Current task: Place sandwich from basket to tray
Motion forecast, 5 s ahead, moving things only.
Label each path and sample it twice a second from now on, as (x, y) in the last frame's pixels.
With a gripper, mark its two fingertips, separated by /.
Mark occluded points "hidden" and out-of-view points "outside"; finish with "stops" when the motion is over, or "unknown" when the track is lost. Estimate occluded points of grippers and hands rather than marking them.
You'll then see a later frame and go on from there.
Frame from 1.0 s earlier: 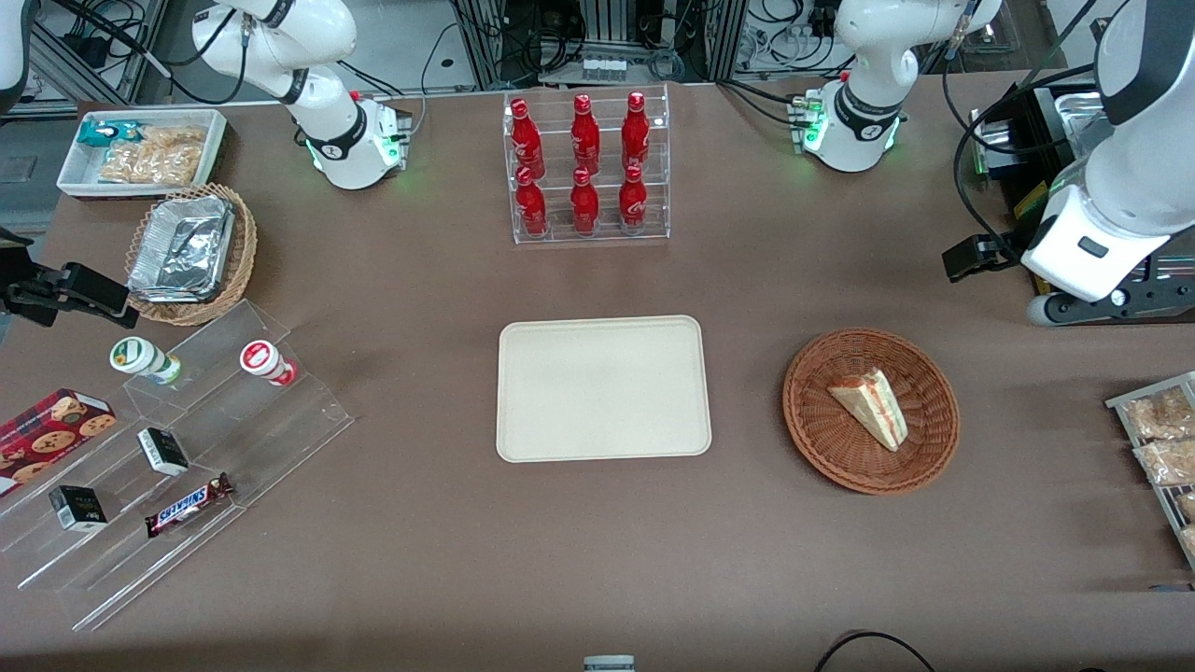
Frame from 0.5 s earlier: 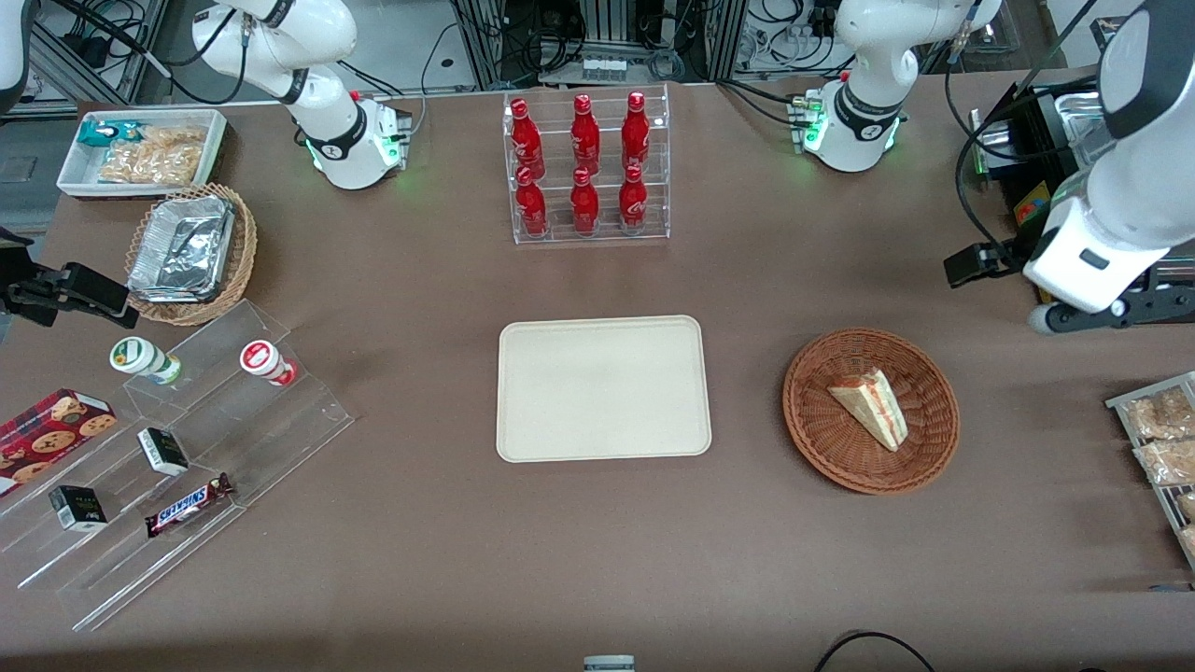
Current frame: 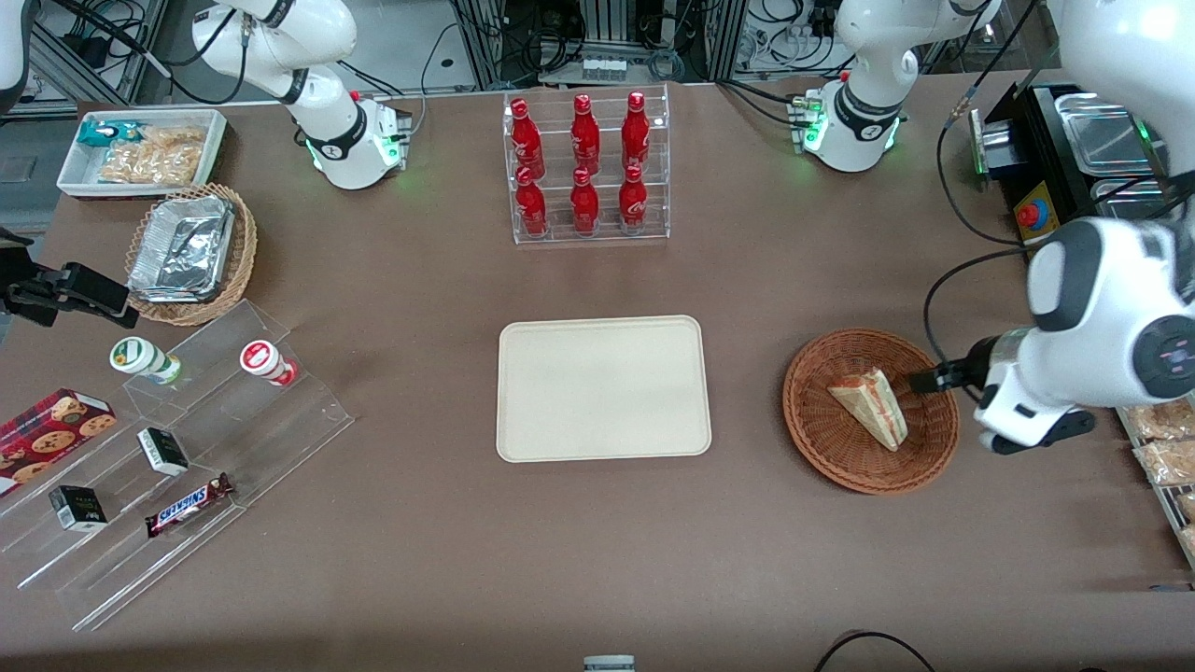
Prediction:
triangular sandwich: (870, 405) (870, 405) (870, 405) (854, 415) (735, 415) (640, 388) stops
gripper: (913, 380)/(969, 363) (871, 407)/(913, 378) (855, 411)/(889, 381) (848, 412)/(860, 402) (736, 404)/(746, 400) (635, 368)/(644, 367) (621, 374)/(648, 371) (638, 398)/(691, 389) (754, 373)/(818, 362) (902, 334)/(972, 326) (939, 283)/(1011, 272)

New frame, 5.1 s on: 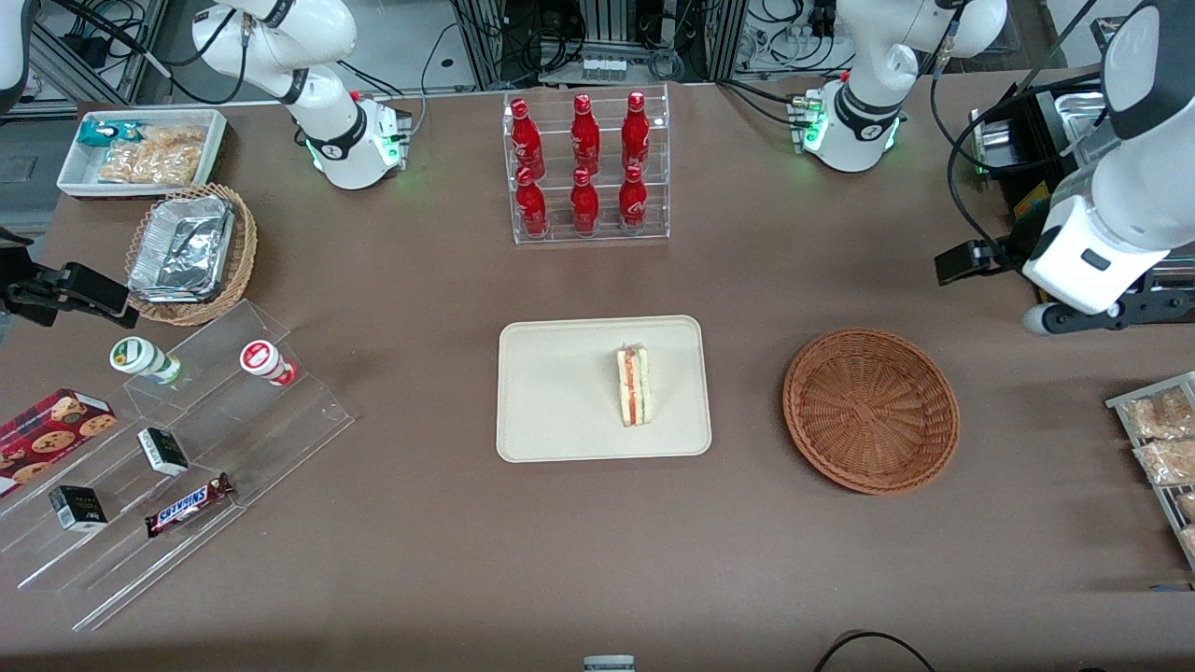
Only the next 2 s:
gripper: (944, 276)/(1017, 265) (958, 258)/(1034, 245) (967, 231)/(1043, 219) (965, 229)/(1042, 218) (955, 229)/(1033, 218)

